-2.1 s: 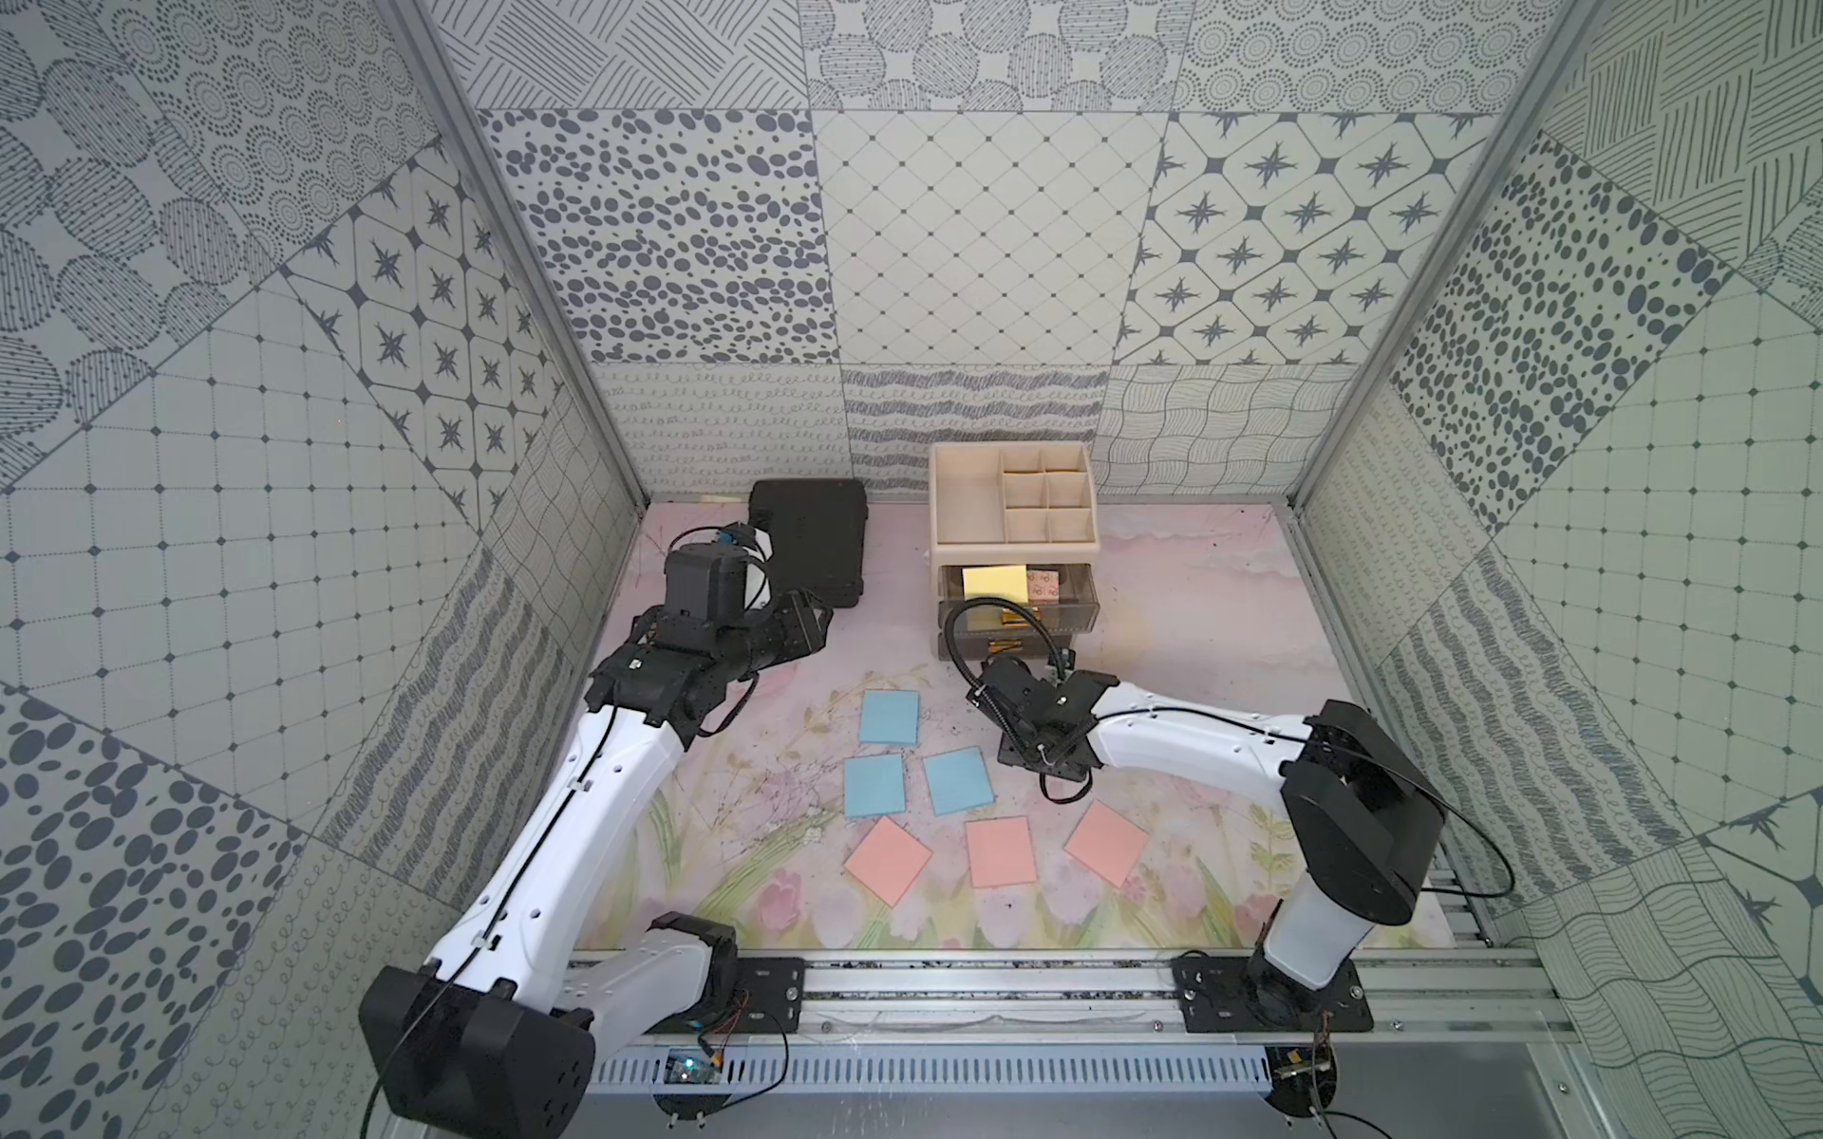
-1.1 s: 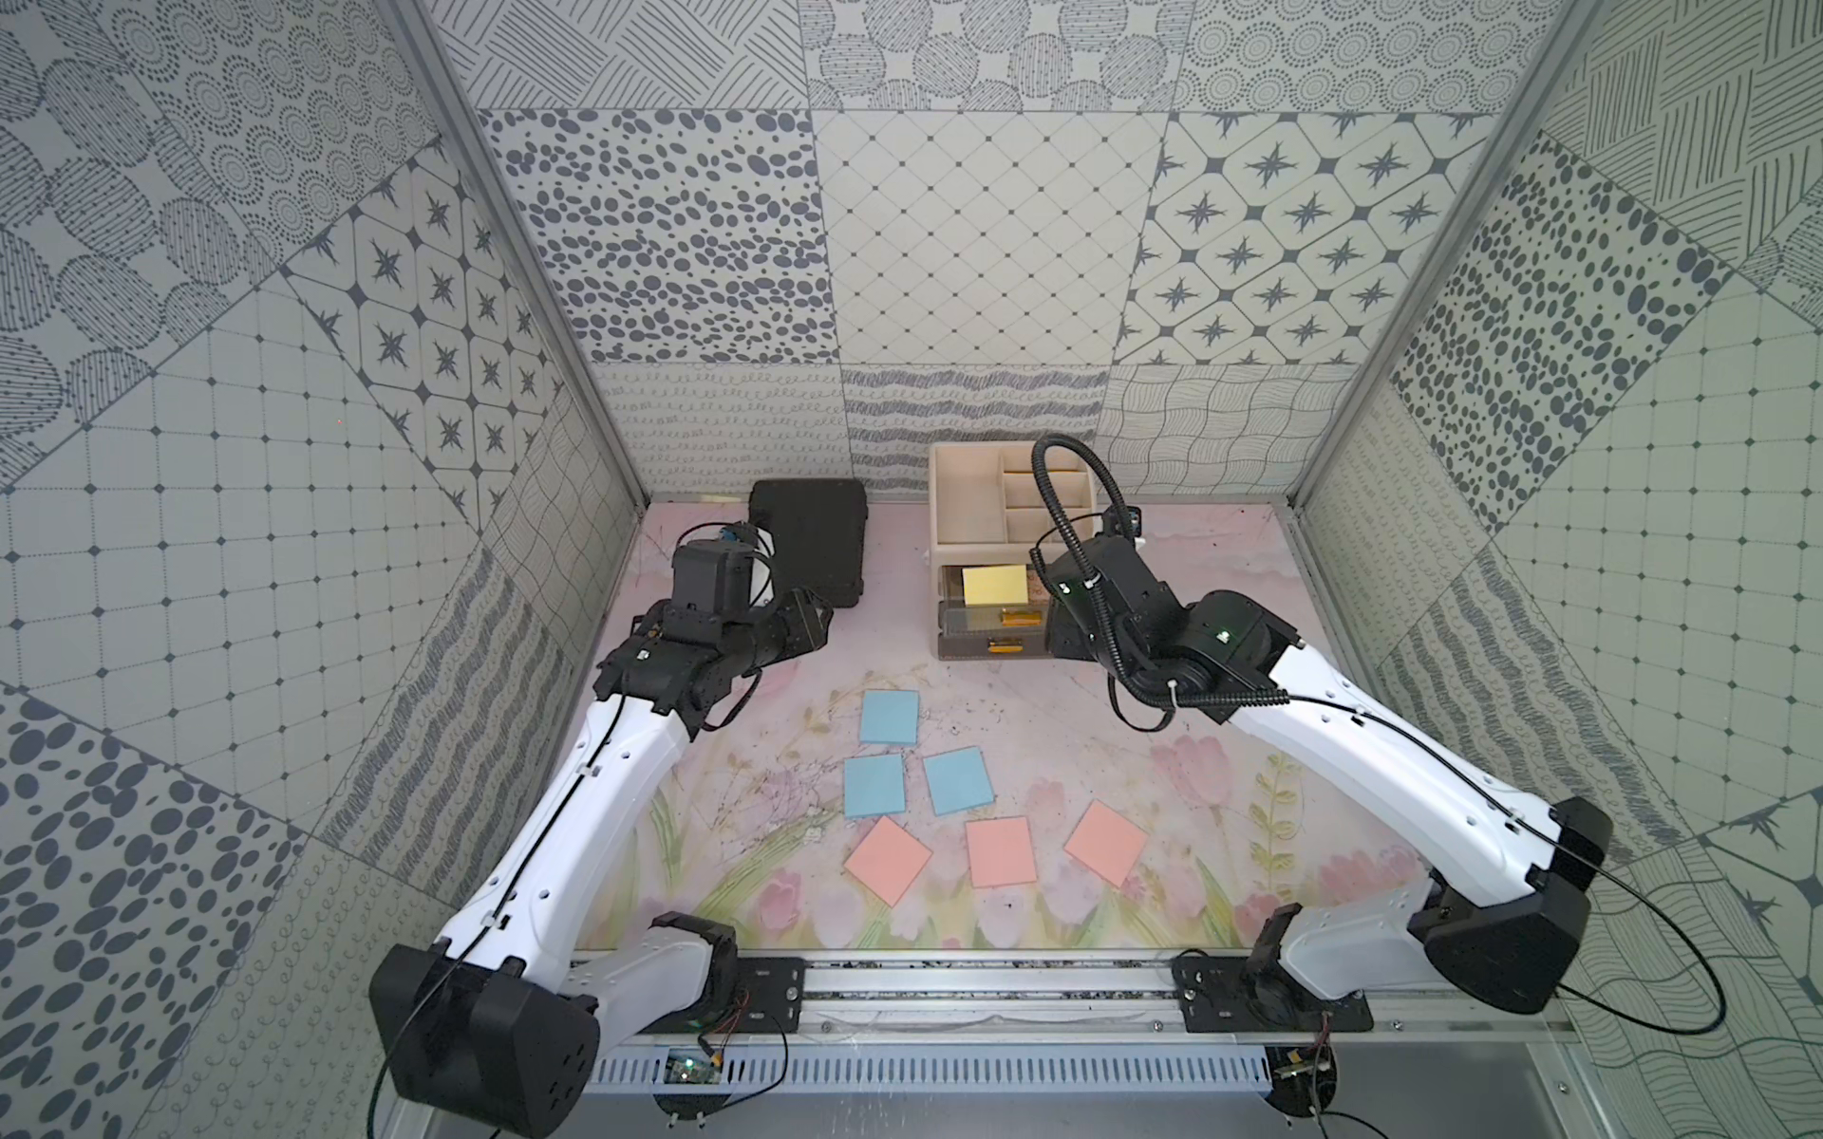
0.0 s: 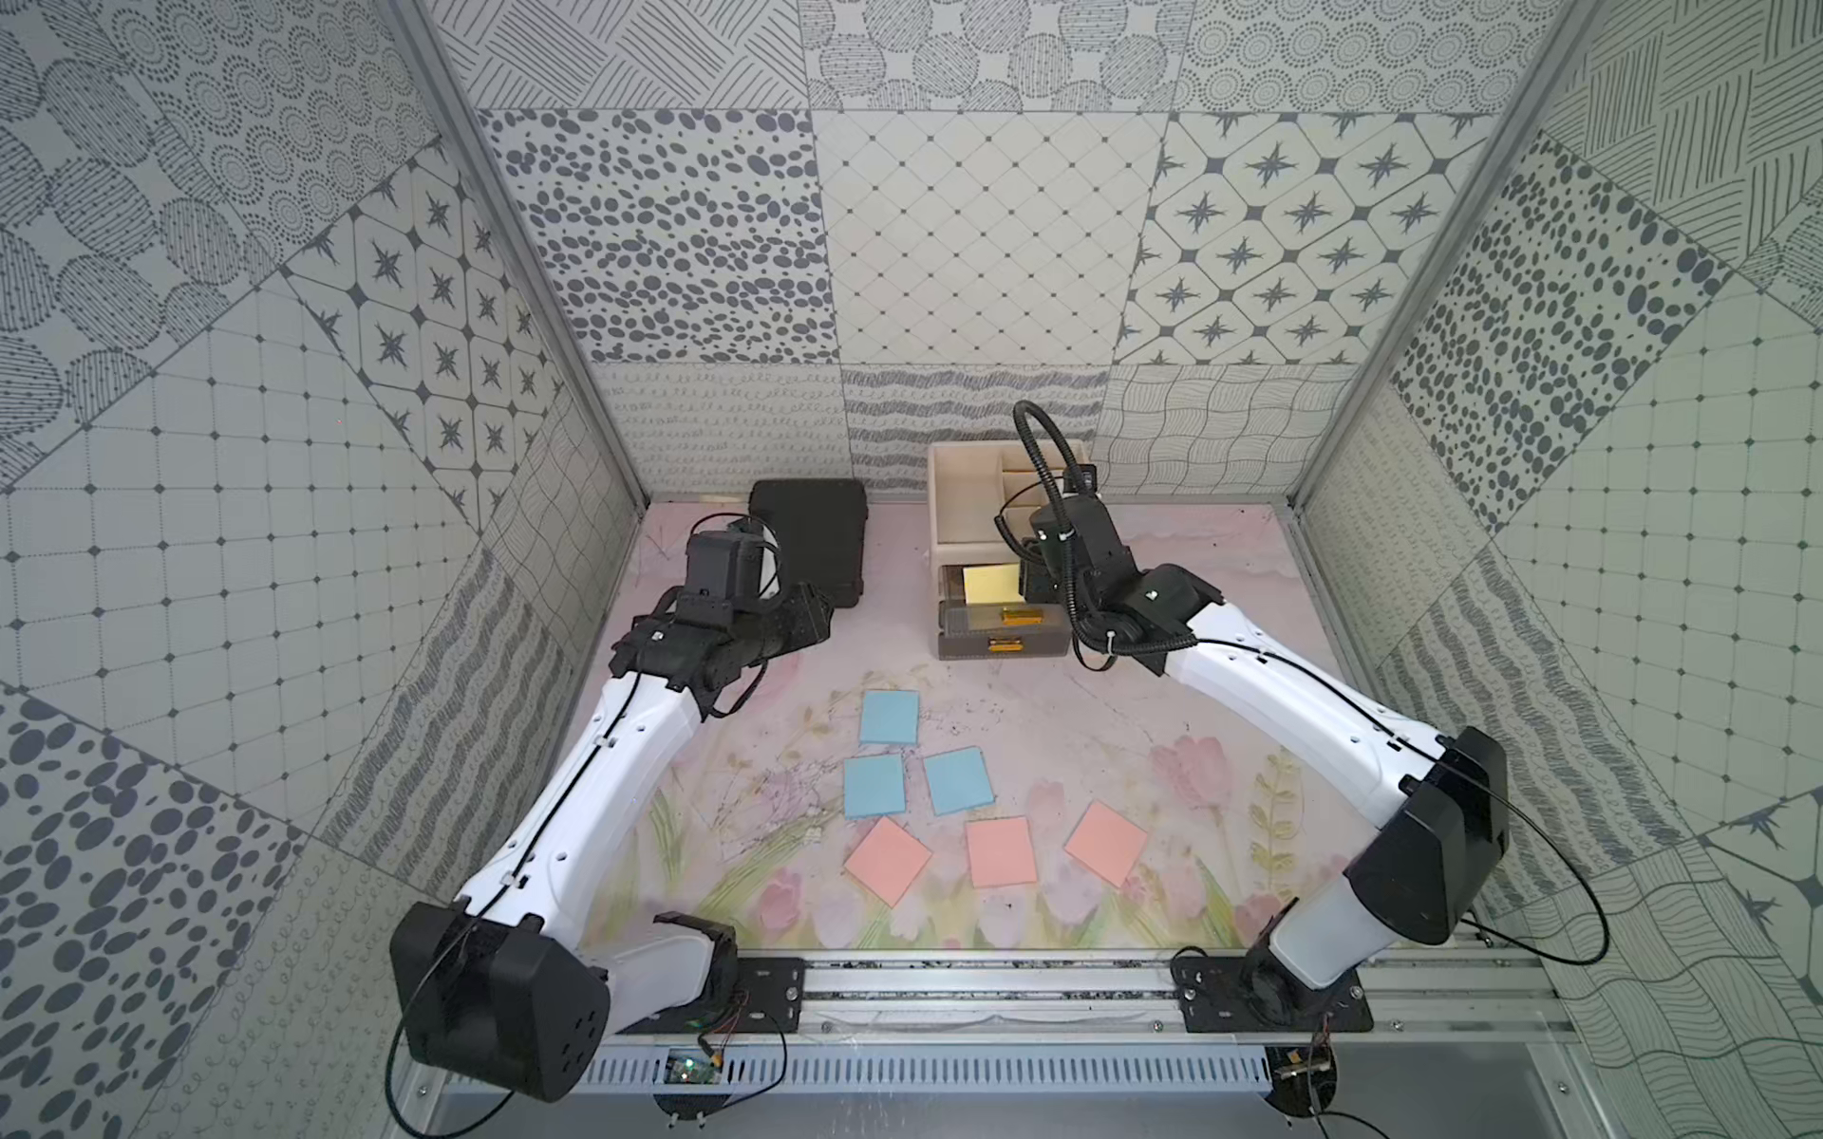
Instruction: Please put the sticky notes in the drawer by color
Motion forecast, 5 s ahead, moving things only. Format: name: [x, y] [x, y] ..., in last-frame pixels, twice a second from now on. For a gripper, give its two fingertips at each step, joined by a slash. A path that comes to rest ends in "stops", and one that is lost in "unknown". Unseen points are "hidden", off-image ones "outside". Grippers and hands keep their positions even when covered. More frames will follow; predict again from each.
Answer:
robot's left gripper: [796, 617]/[831, 605] [796, 618]/[830, 606] [797, 619]/[831, 607] [797, 619]/[831, 607] [805, 610]/[840, 598] [867, 543]/[902, 534] [890, 532]/[924, 523] [897, 528]/[929, 521] [910, 532]/[941, 526] [923, 539]/[953, 535] [929, 537]/[960, 534]
robot's right gripper: [1030, 550]/[1078, 550] [1033, 555]/[1081, 555] [1031, 564]/[1086, 565] [1026, 567]/[1096, 567] [1082, 531]/[1136, 537] [1057, 637]/[1092, 663] [1027, 606]/[1041, 633] [1020, 602]/[1031, 628] [1005, 592]/[1014, 617] [998, 595]/[1002, 606] [998, 592]/[1000, 598]

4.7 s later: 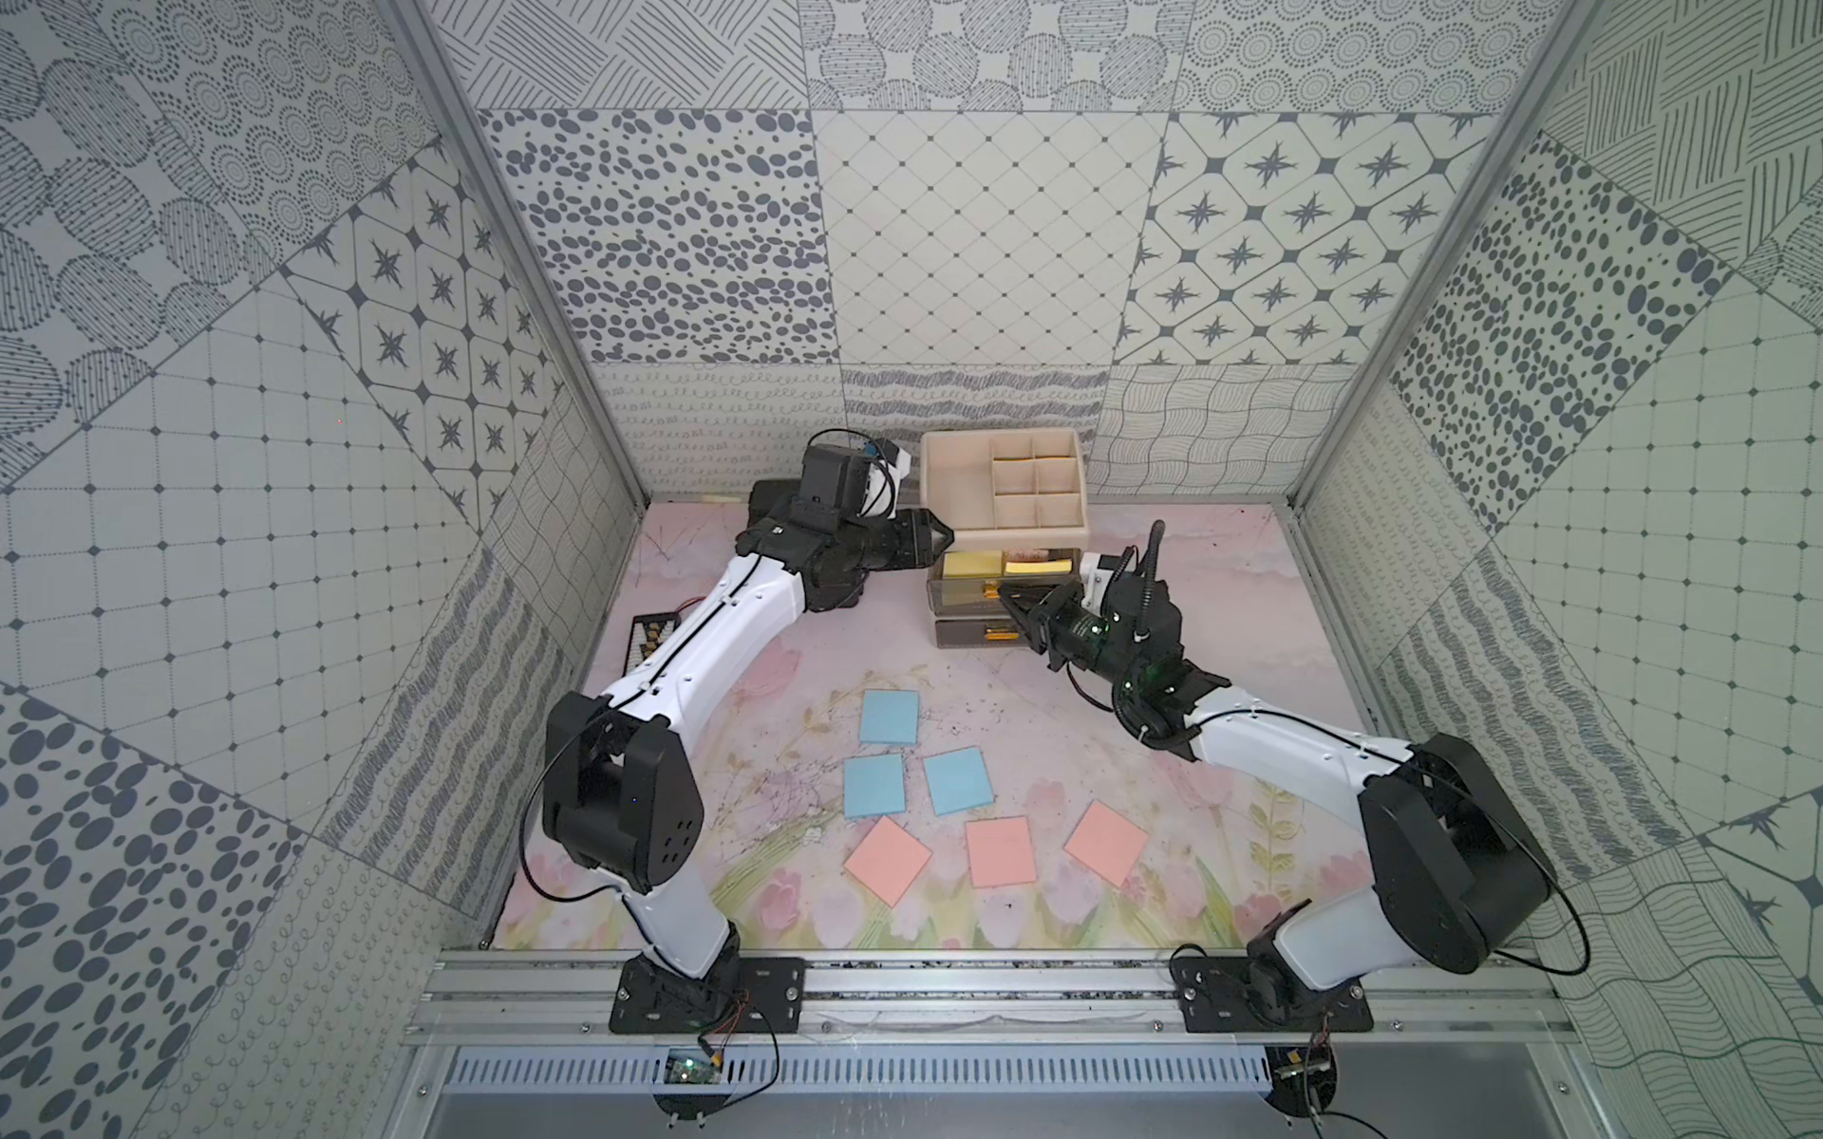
beige drawer organizer: [1003, 532] [1014, 531] [1010, 543] [1006, 555] stops
translucent drawer with orange handle: [1006, 581] [1005, 582] [1002, 595] [1000, 607] stops
yellow sticky note pad: [971, 564] [977, 563] [974, 576] [971, 589] stops
yellow sticky note pad: [1037, 569] [1039, 571] [1038, 585] [1037, 598] [1041, 607] [1046, 615] [1053, 623] [1044, 615] stops
robot's left gripper: [925, 540]/[956, 537] [932, 535]/[963, 533] [933, 531]/[966, 530] [922, 526]/[957, 526] [926, 503]/[960, 504] [938, 517]/[971, 518] [943, 509]/[976, 511] [984, 485]/[1016, 489] [1014, 500]/[1045, 506] [1012, 506]/[1025, 510] [1010, 507]/[1017, 509]
robot's right gripper: [999, 592]/[1000, 598] [999, 593]/[1000, 599] [998, 603]/[999, 609] [997, 624]/[998, 630] [1001, 632]/[1003, 638] [1008, 643]/[1009, 650] [1013, 643]/[1014, 649] [1004, 636]/[1005, 641] stops

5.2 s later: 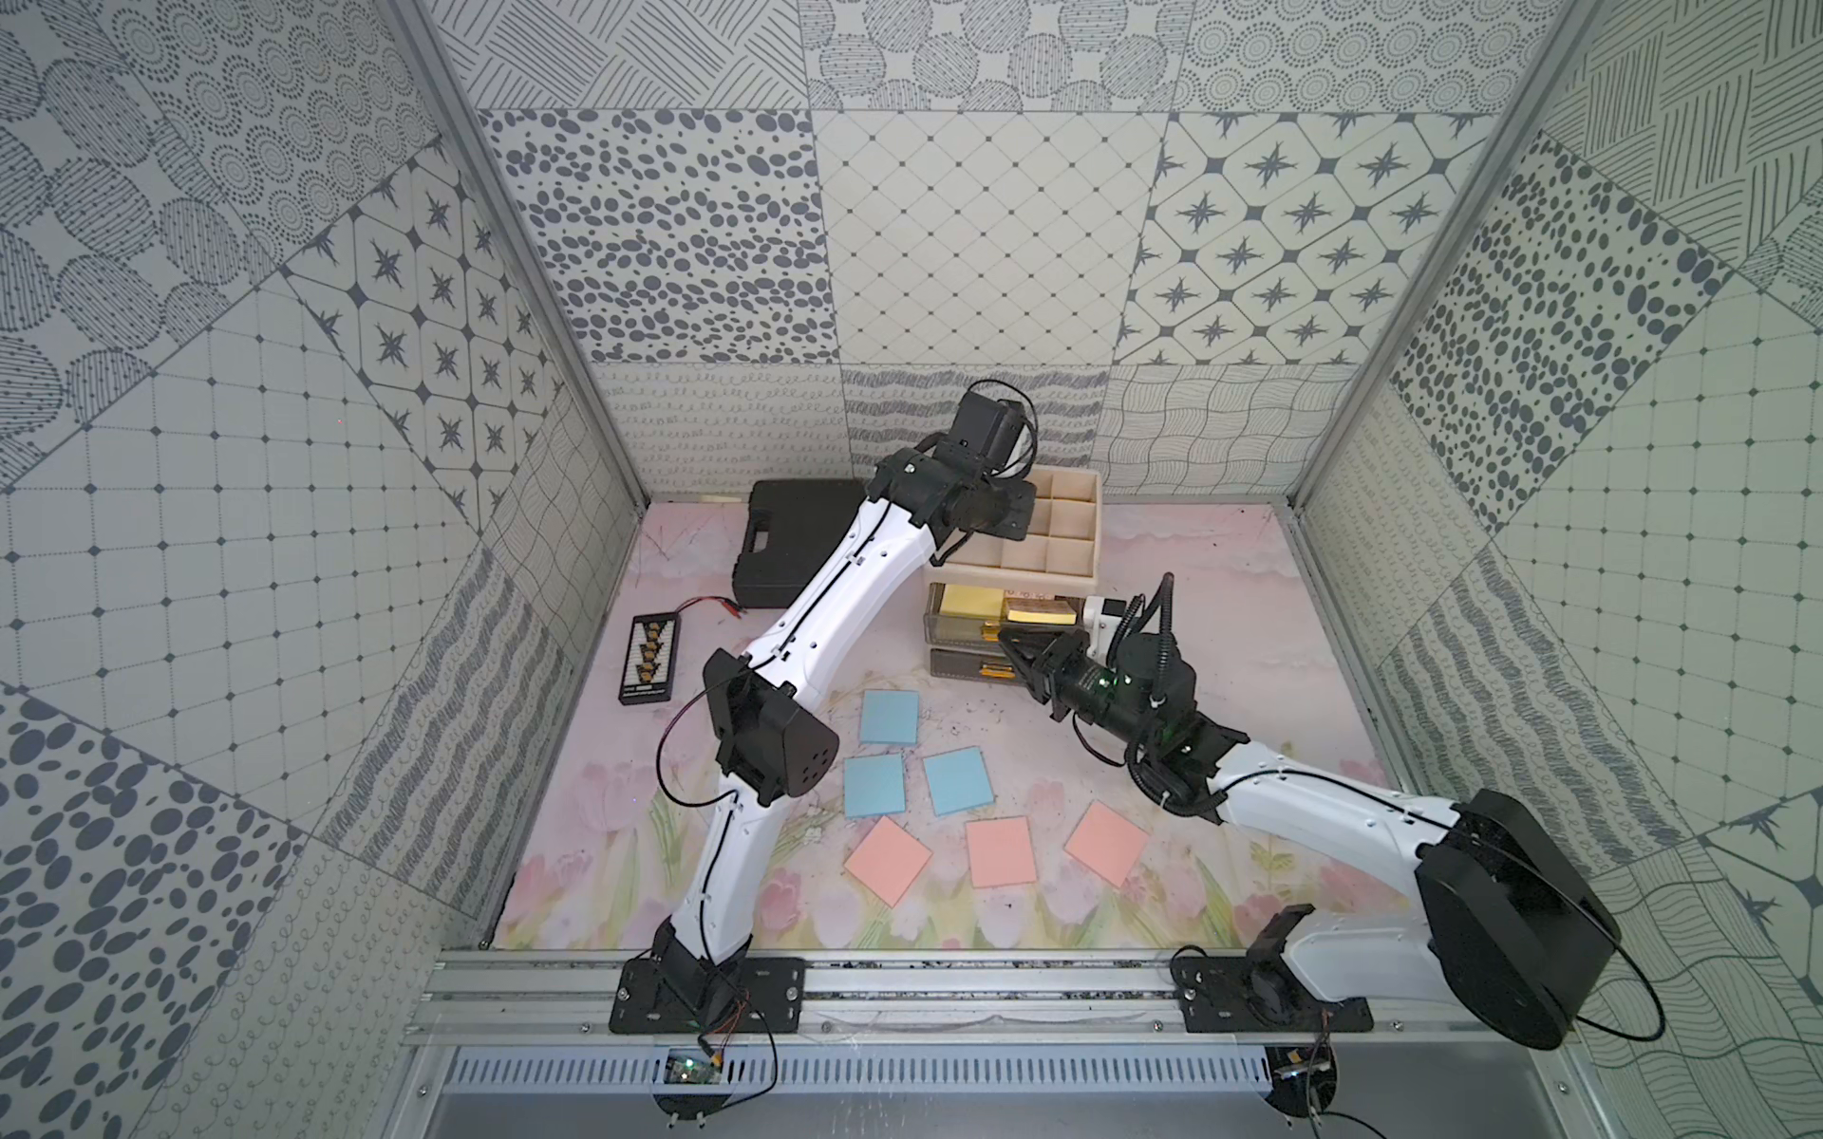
beige drawer organizer: [1011, 567] [1011, 572] [1008, 569] [1000, 555] [1000, 552] [1017, 547] [1017, 544] stops
translucent drawer with orange handle: [1006, 615] [1000, 624] [1000, 626] [988, 615] [991, 612] [1011, 595] [1011, 592] [1011, 578] stops
yellow sticky note pad: [971, 601] [968, 609] [966, 615] [954, 607] [954, 601] [974, 584] [974, 578] [979, 557] stops
robot's left gripper: [1011, 507]/[1018, 509] [1007, 507]/[1012, 508] [1004, 506]/[1008, 507] [996, 499]/[1000, 500] [990, 494]/[999, 495] [955, 467]/[1000, 473] [933, 479]/[938, 480] [934, 494]/[937, 494] [938, 512]/[940, 512] [946, 488]/[977, 492] [957, 489]/[962, 490]
robot's right gripper: [998, 639]/[999, 645] [991, 649]/[993, 655] [995, 654]/[997, 660] [989, 639]/[991, 645] [991, 634]/[993, 640] [1014, 609]/[1016, 630] [1012, 604]/[1014, 623] [1005, 584]/[1008, 606] [1012, 574]/[1016, 601] stops

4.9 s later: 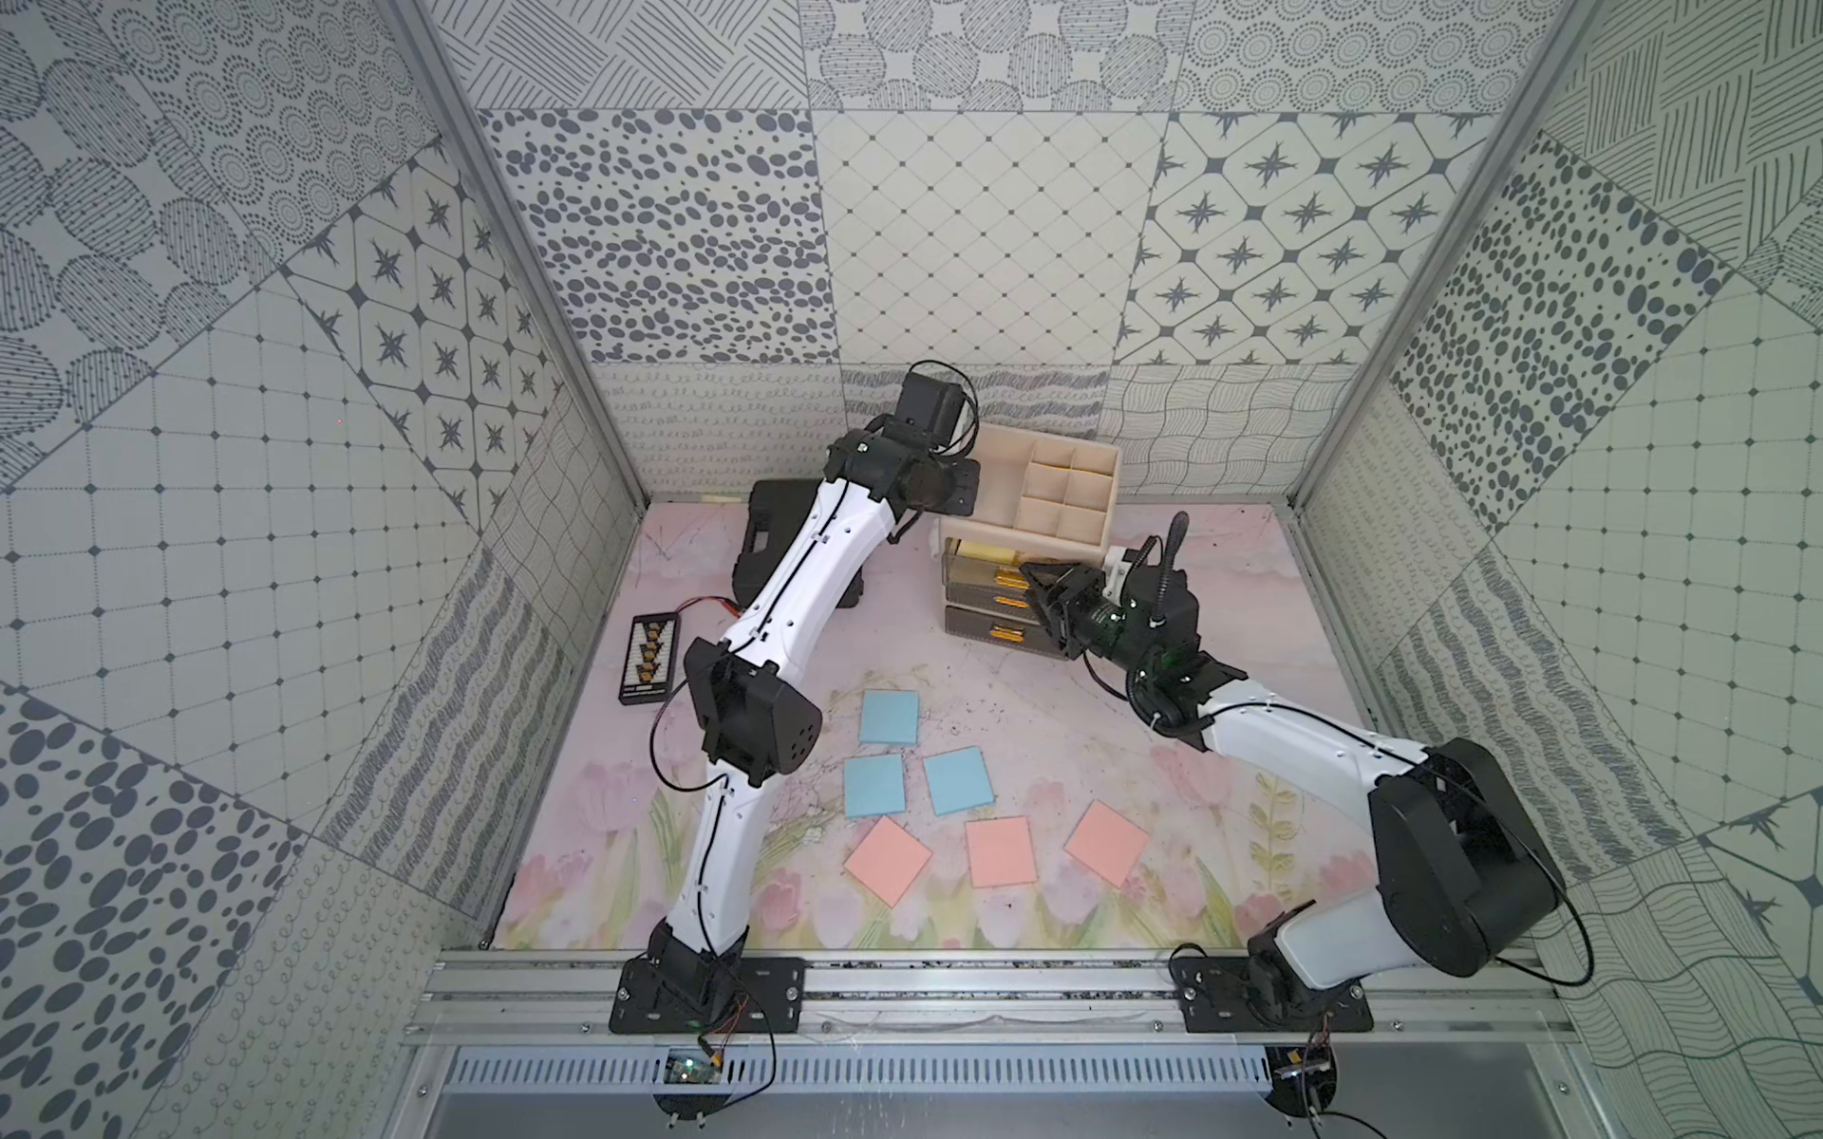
robot's left gripper: [958, 489]/[962, 489] [948, 500]/[954, 501] [937, 504]/[943, 505] [936, 508]/[942, 509] [929, 518]/[969, 522] [922, 507]/[961, 510] [921, 505]/[959, 508] [914, 493]/[944, 496] [926, 501]/[949, 504] stops
robot's right gripper: [1019, 569]/[1023, 594] [1018, 562]/[1022, 587] [1016, 560]/[1022, 584] [1017, 557]/[1024, 579] [1014, 548]/[1025, 567] [1040, 566]/[1047, 579] [1006, 673]/[1016, 685] [986, 627]/[993, 641] [997, 597]/[1002, 609] stops

